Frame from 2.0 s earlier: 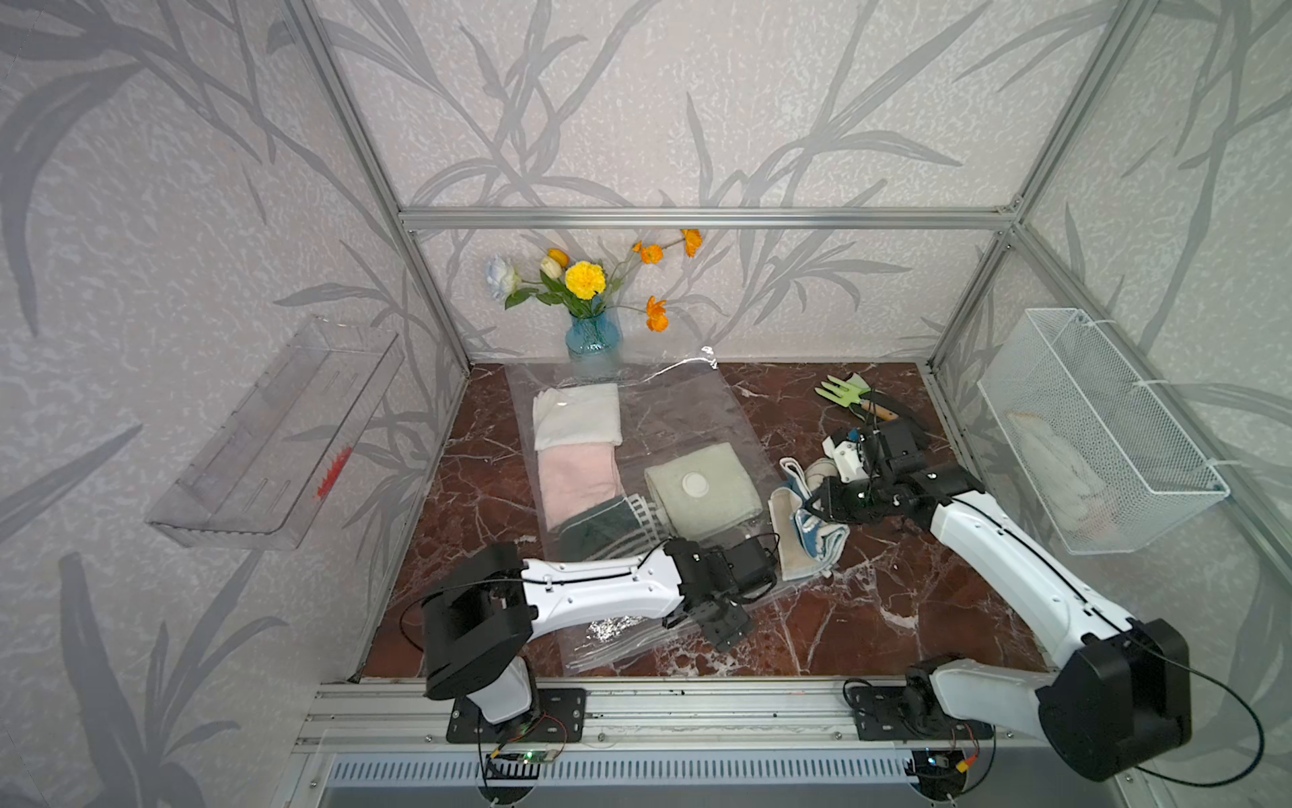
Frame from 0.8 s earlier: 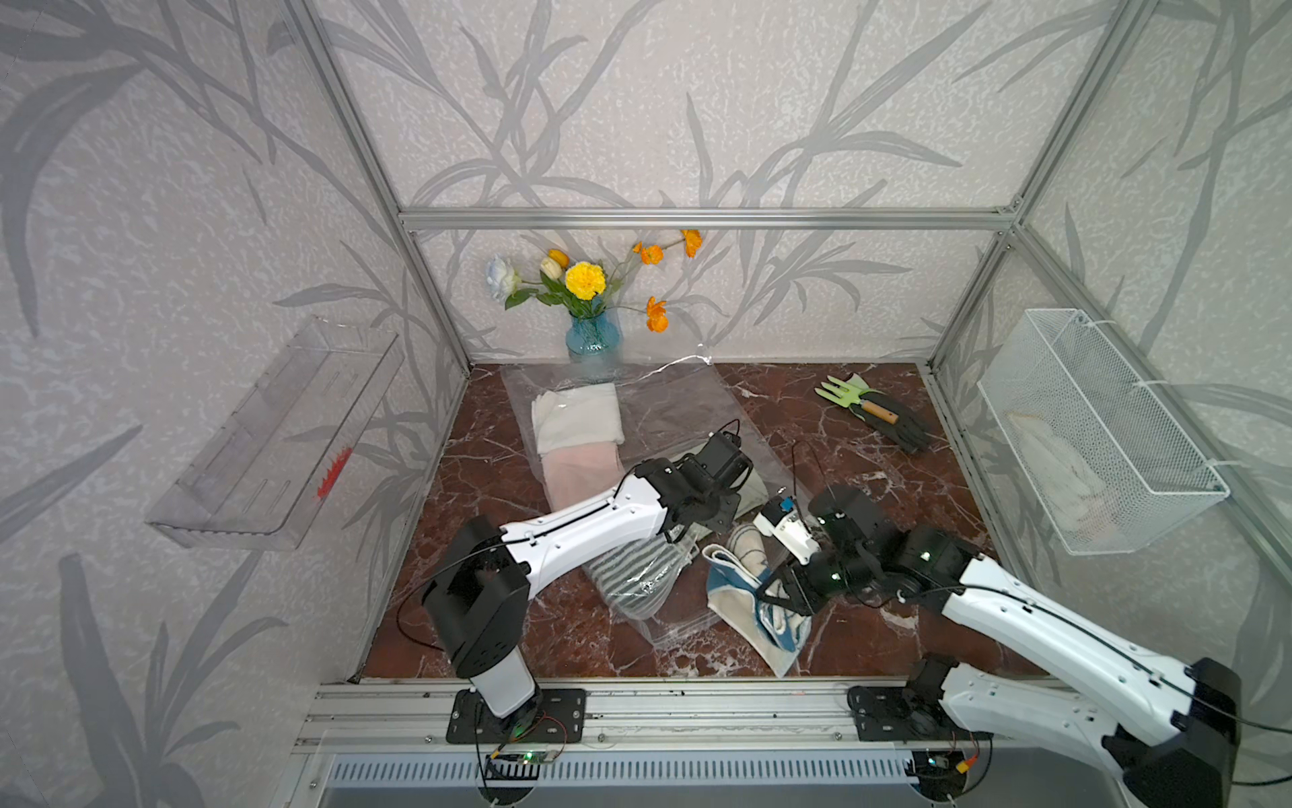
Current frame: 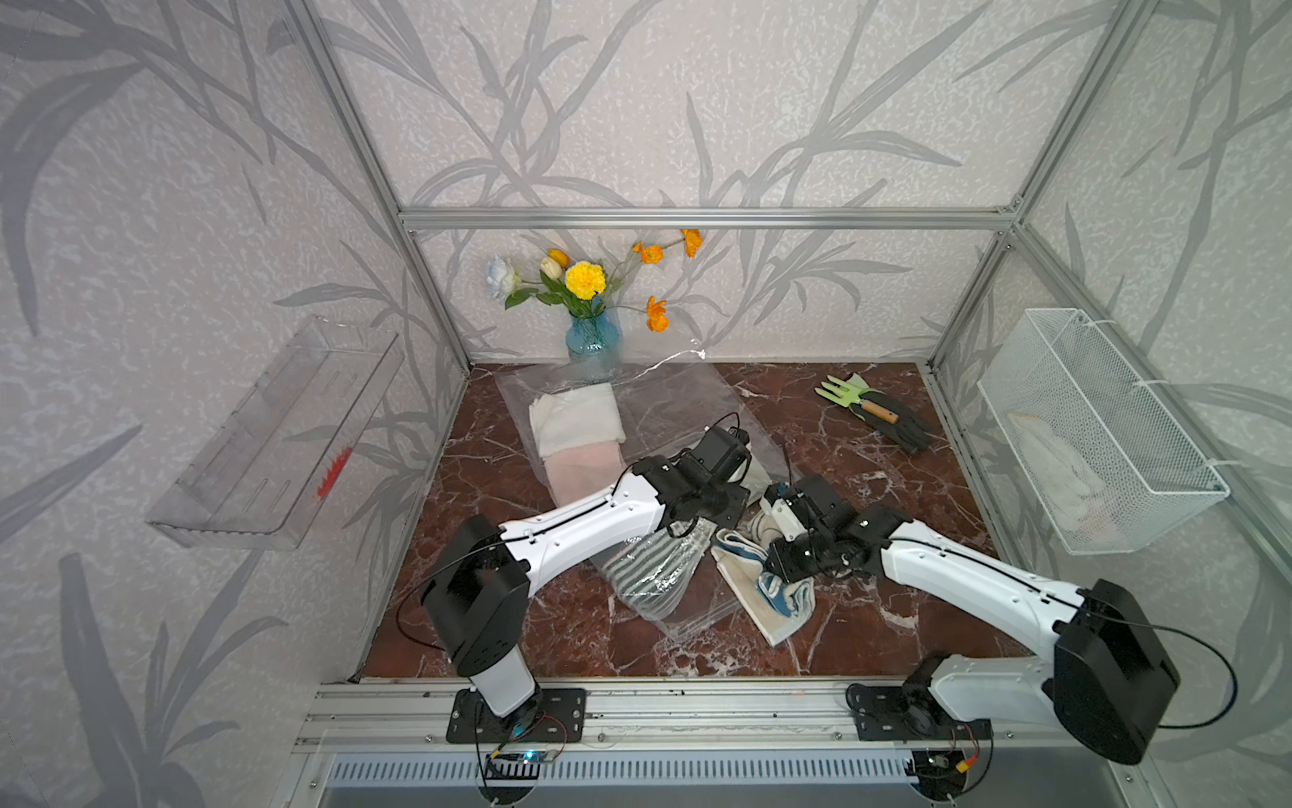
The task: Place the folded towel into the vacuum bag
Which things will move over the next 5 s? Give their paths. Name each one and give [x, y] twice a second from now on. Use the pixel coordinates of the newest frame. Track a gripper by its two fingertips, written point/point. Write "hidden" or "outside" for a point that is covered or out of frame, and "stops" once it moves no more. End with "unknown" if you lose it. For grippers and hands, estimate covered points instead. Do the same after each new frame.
blue and cream patterned towel: [765, 574] [767, 553] [779, 549] [778, 554] [771, 547] [763, 536] [757, 511] [757, 496] [757, 490] [750, 482] [743, 477]
robot's left gripper: [734, 503]/[735, 504] [738, 503]/[739, 504] [744, 507]/[745, 507] [746, 511]/[748, 512] [755, 519]/[757, 520] [763, 520]/[765, 521] [766, 517]/[768, 518] [744, 511]/[767, 521] [682, 532]/[691, 532] [668, 554]/[675, 553] [714, 485]/[735, 487]
robot's right gripper: [769, 566]/[776, 564] [765, 555]/[772, 552] [767, 562]/[808, 555] [804, 585]/[840, 601] [809, 564]/[815, 570] [791, 528]/[796, 534] [773, 497]/[775, 500] [776, 492]/[781, 499] [759, 506]/[763, 511] [786, 507]/[788, 510] [763, 499]/[771, 509]

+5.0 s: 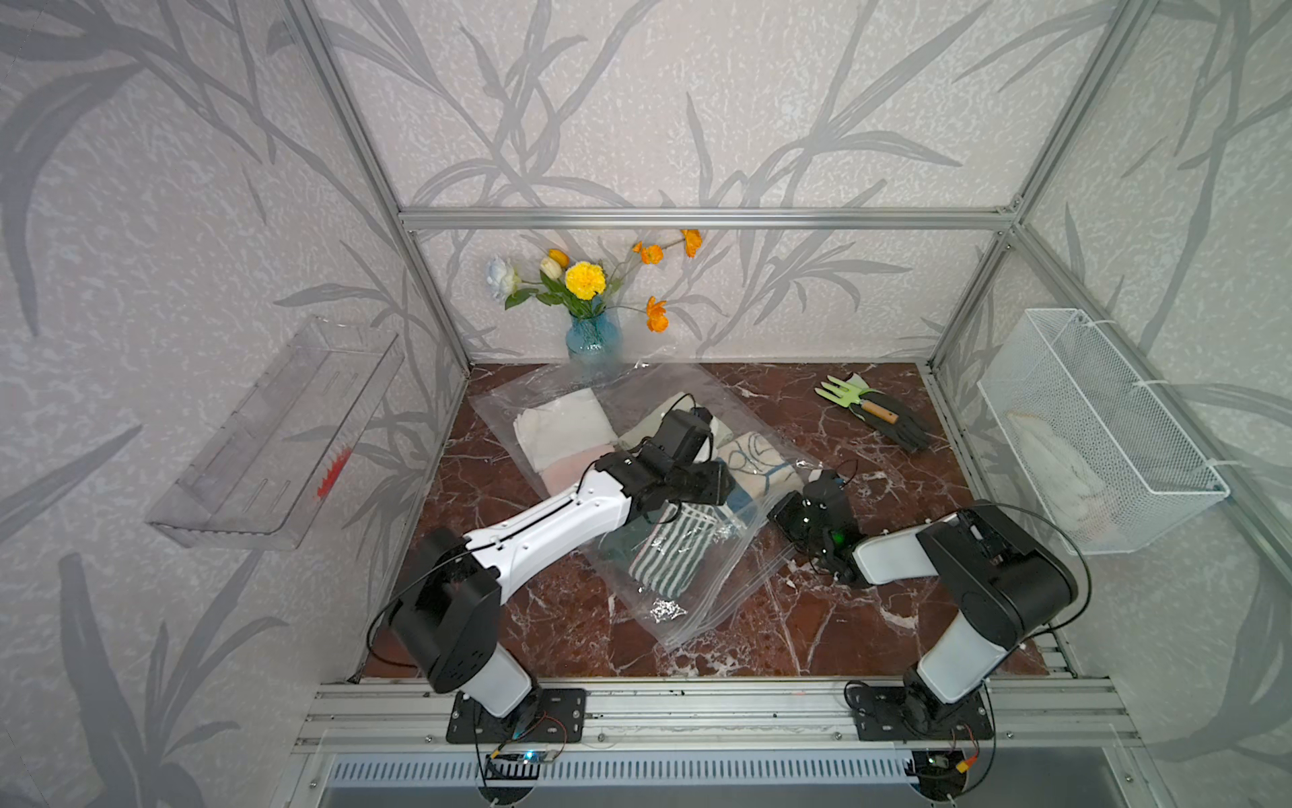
blue and cream patterned towel: [743, 477] [743, 477] [739, 473] [736, 468] [735, 465] [735, 467] [735, 467] [737, 469] [737, 469] [731, 448] [758, 463]
clear vacuum bag with towels: [652, 489] [652, 489] [652, 487] [651, 487] [650, 488] [650, 489] [650, 489] [652, 489] [652, 489] [642, 465] [670, 478]
robot's left gripper: [714, 485]/[735, 487] [736, 522]/[763, 540] [745, 517]/[746, 518] [745, 517]/[750, 521] [722, 504]/[740, 510] [714, 525]/[732, 529] [686, 558]/[707, 563] [699, 590]/[738, 619] [678, 619]/[700, 642] [668, 564]/[669, 565] [685, 555]/[685, 556]
robot's right gripper: [763, 499]/[771, 509] [764, 507]/[770, 517] [753, 502]/[757, 508] [747, 489]/[756, 501] [803, 519]/[824, 532] [752, 477]/[770, 485] [778, 482]/[801, 495] [817, 491]/[846, 513] [811, 482]/[830, 498] [797, 414]/[799, 416] [832, 392]/[834, 394]

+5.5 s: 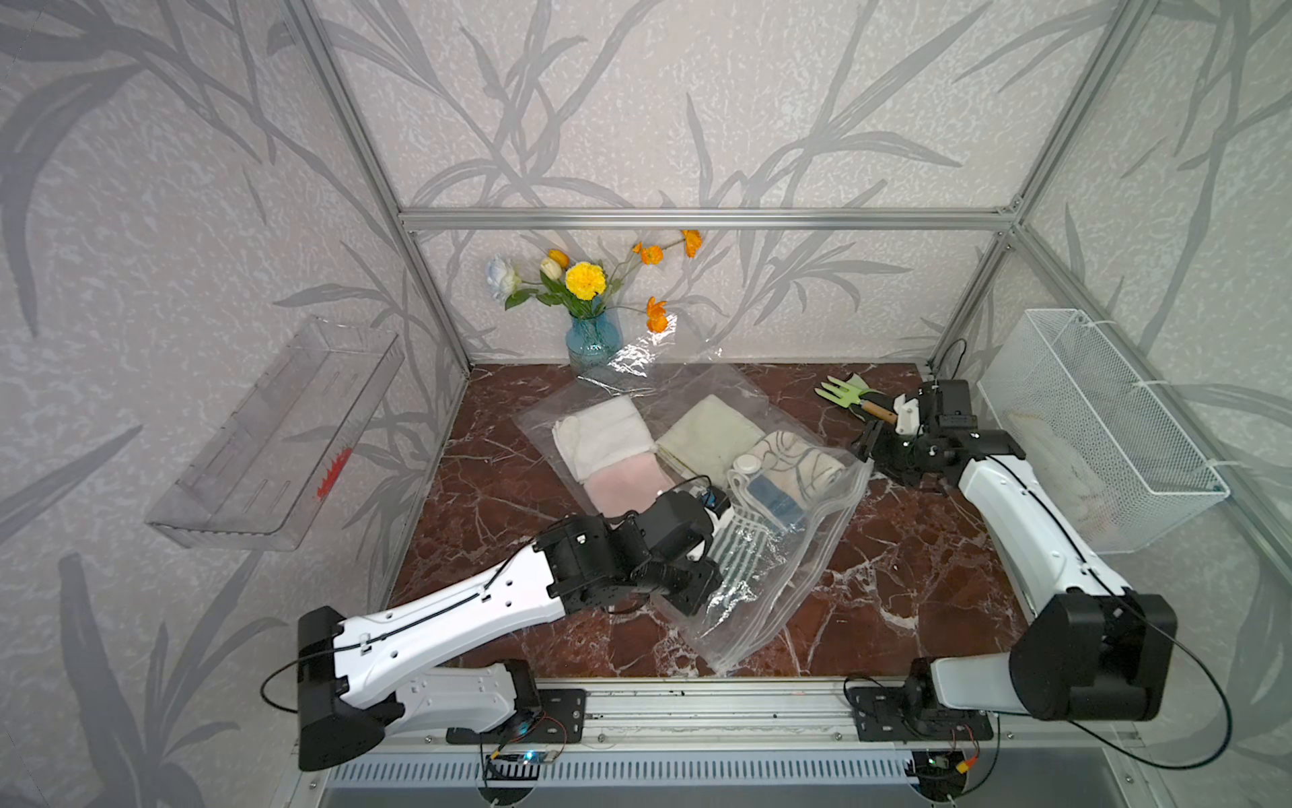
blue and cream patterned towel: [783, 477] [787, 483] [753, 480] [744, 479] [747, 479] [745, 479] [745, 479] [745, 479] [732, 455] [730, 445] [739, 466]
clear vacuum bag with towels: [697, 491] [707, 497] [676, 490] [665, 493] [666, 497] [666, 497] [666, 497] [666, 497] [651, 472] [653, 446] [663, 456]
robot's left gripper: [703, 569]/[719, 580] [717, 551]/[734, 557] [660, 543]/[674, 543] [619, 524]/[642, 525] [717, 536]/[744, 551] [677, 582]/[714, 613] [685, 599]/[713, 635] [700, 602]/[705, 607] [679, 552]/[680, 553] [654, 481]/[655, 482] [669, 497]/[670, 497]
robot's right gripper: [847, 446]/[871, 462] [788, 470]/[817, 474] [750, 511]/[774, 514] [783, 497]/[809, 511] [836, 520]/[860, 542] [825, 507]/[838, 524] [832, 515]/[835, 520] [832, 515]/[835, 519] [817, 458]/[819, 460] [809, 368]/[811, 370] [824, 403]/[826, 405]

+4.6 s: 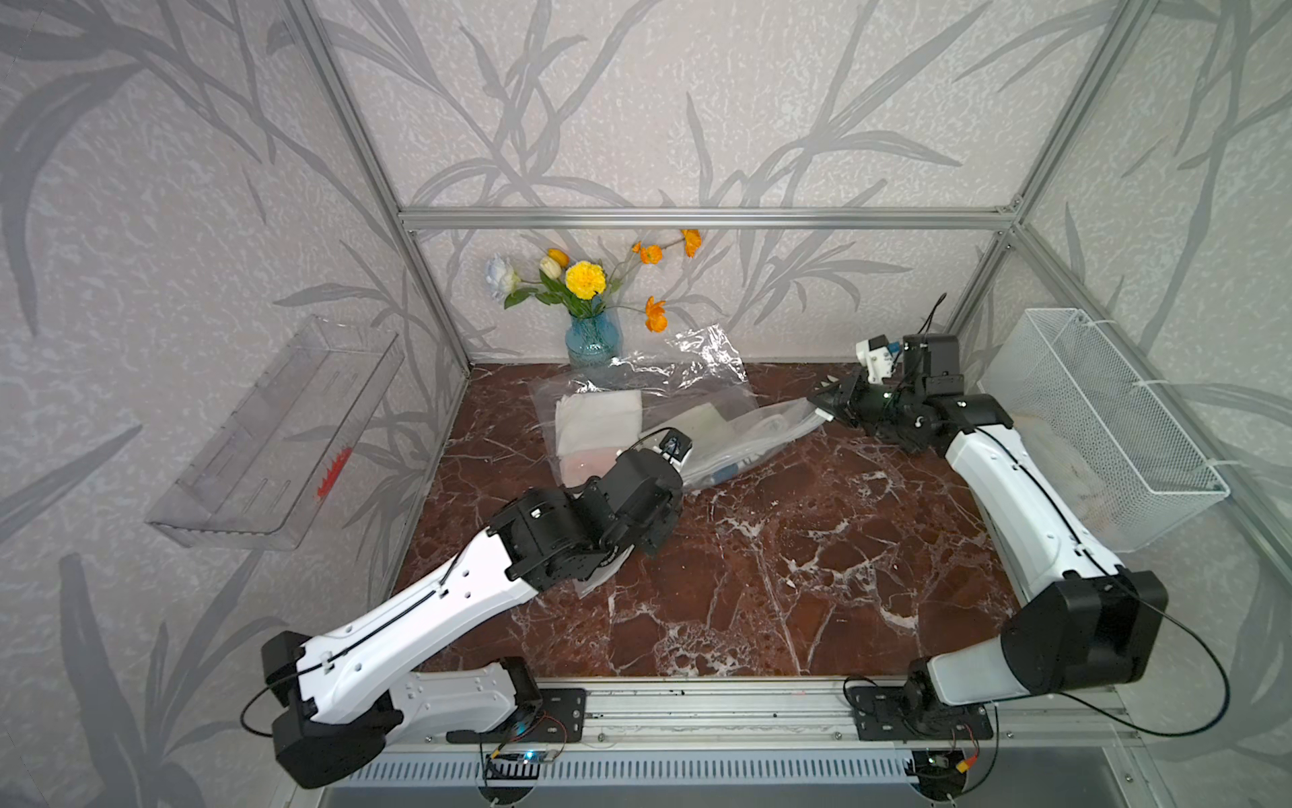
blue and cream patterned towel: [731, 444] [742, 473] [749, 493] [749, 499] [744, 500] [724, 495] stops
clear vacuum bag with towels: [656, 440] [666, 462] [676, 483] [685, 505] [684, 511] [664, 503] [662, 505] [662, 505] [661, 503] [654, 495] [647, 486]
robot's left gripper: [658, 494]/[659, 495] [683, 517]/[684, 517] [698, 566]/[708, 573] [672, 545]/[692, 552] [659, 565]/[678, 568] [601, 539]/[620, 535] [656, 530]/[692, 544] [765, 553]/[788, 600] [771, 552]/[790, 601] [767, 549]/[768, 551] [734, 495]/[735, 496]
robot's right gripper: [809, 396]/[811, 398] [834, 421]/[836, 423] [838, 490]/[840, 492] [838, 504]/[865, 514] [768, 518]/[790, 519] [729, 514]/[746, 518] [815, 559]/[847, 577] [818, 568]/[827, 578] [827, 558]/[828, 559] [820, 525]/[825, 531] [811, 493]/[835, 487]

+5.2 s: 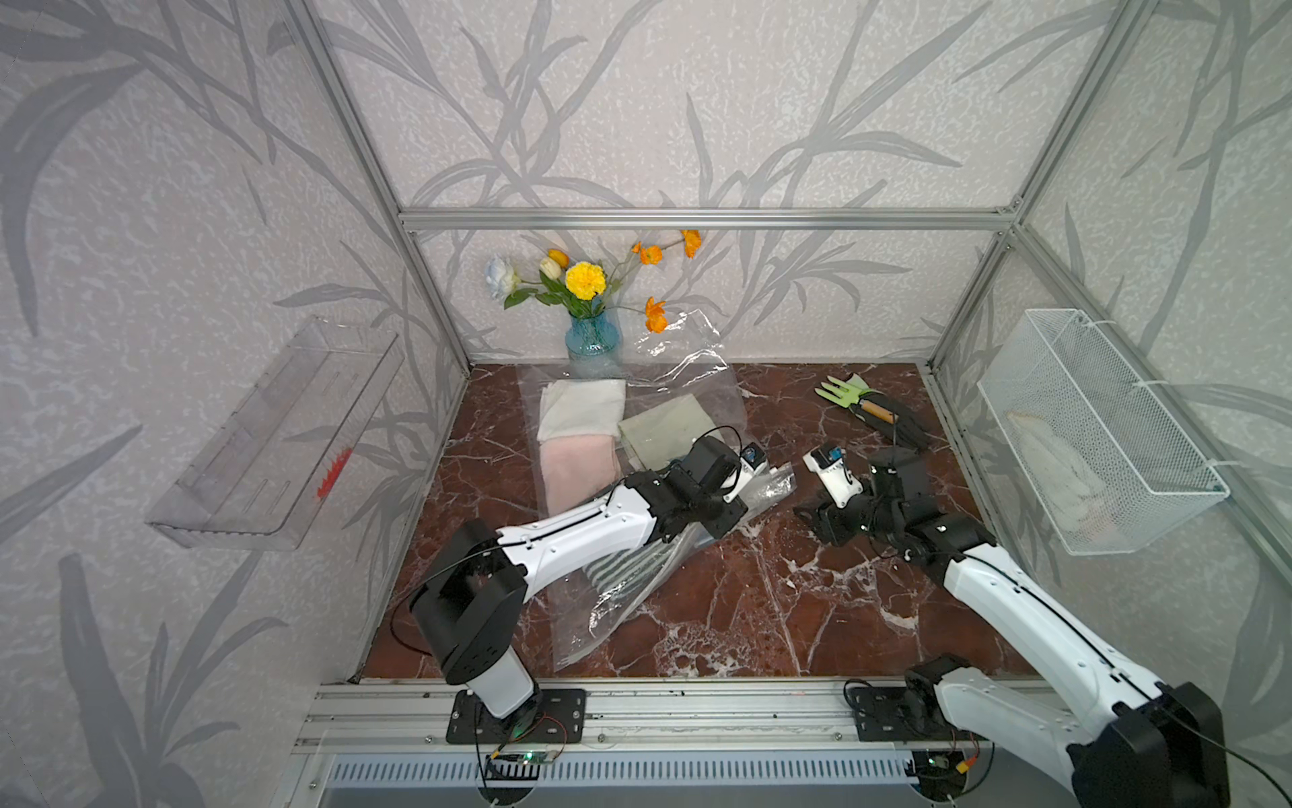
robot's left gripper: [733, 499]/[733, 499] [728, 502]/[729, 503] [726, 502]/[726, 502] [732, 471]/[750, 488] [752, 460]/[764, 472] [758, 473]/[760, 475] [754, 476]/[755, 478] [747, 481]/[748, 483] [749, 483]/[751, 485] [735, 498]/[737, 499] [717, 513]/[719, 515]
robot's right gripper: [795, 510]/[815, 494] [769, 485]/[777, 471] [768, 481]/[768, 480] [765, 486]/[766, 485] [766, 486]/[766, 485] [766, 485]/[766, 484] [774, 476]/[775, 476] [758, 491]/[759, 484] [757, 477]/[758, 476] [772, 466]/[772, 465] [780, 454]/[780, 454]

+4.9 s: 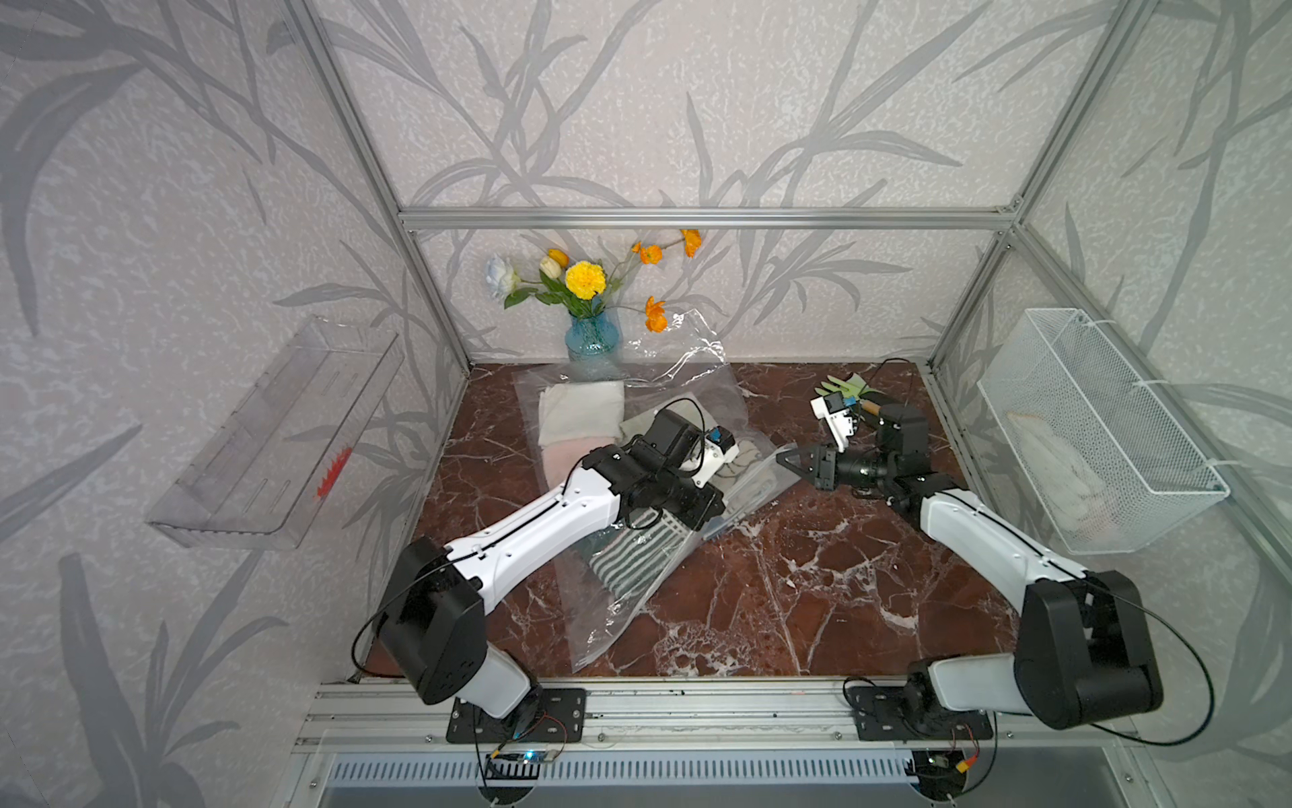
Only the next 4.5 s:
blue and cream patterned towel: [719, 491] [721, 485] [723, 479] [725, 475] [725, 475] [725, 475] [727, 475] [734, 473] [738, 469] [746, 457]
clear vacuum bag with towels: [642, 479] [643, 477] [645, 476] [646, 475] [646, 475] [646, 475] [646, 475] [651, 475] [655, 473] [666, 468]
robot's left gripper: [718, 511]/[721, 512] [708, 516]/[715, 521] [709, 508]/[729, 514] [715, 498]/[728, 502] [716, 496]/[724, 498] [720, 501]/[723, 502] [715, 516]/[718, 517] [712, 533]/[715, 535] [710, 561]/[713, 563] [695, 585]/[699, 586]
robot's right gripper: [779, 456]/[779, 456] [780, 451]/[781, 451] [784, 444]/[784, 444] [783, 441]/[784, 441] [783, 440]/[783, 440] [783, 440]/[784, 440] [787, 442]/[787, 442] [802, 439]/[803, 439] [812, 439]/[813, 439] [823, 424]/[824, 425]

